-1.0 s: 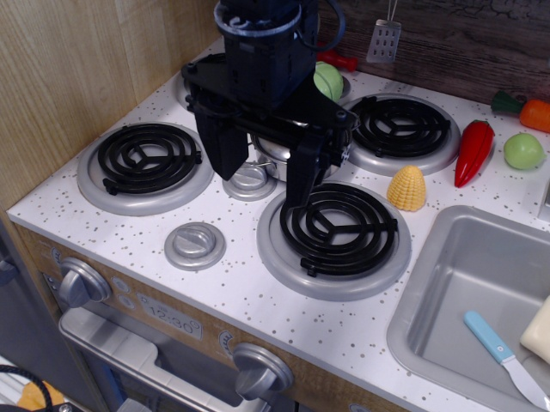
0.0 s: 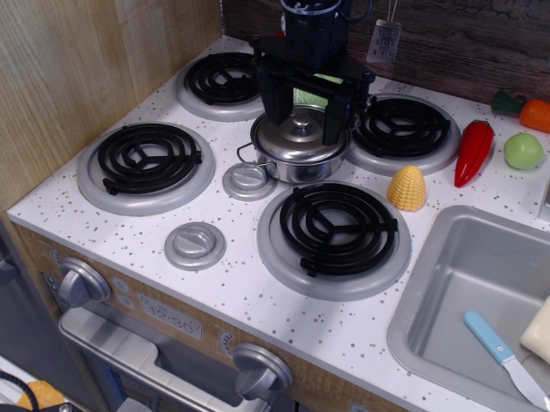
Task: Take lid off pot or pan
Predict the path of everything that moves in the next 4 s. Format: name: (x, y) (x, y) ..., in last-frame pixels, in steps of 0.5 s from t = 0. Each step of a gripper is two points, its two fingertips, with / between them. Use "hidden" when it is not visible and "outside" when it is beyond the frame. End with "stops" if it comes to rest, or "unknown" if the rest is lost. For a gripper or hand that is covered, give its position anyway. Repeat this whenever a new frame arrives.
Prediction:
steel pot lid: (301, 134) (301, 134) (301, 134) (301, 134) (302, 121) (286, 107) (216, 117) (164, 126) (139, 141)
black robot gripper: (278, 124)/(330, 143) (280, 124)/(325, 144) (279, 118)/(319, 136) (286, 123)/(313, 133) (295, 103)/(312, 114) (279, 89)/(295, 101) (211, 100)/(223, 112) (159, 110)/(169, 123) (134, 123)/(144, 136)

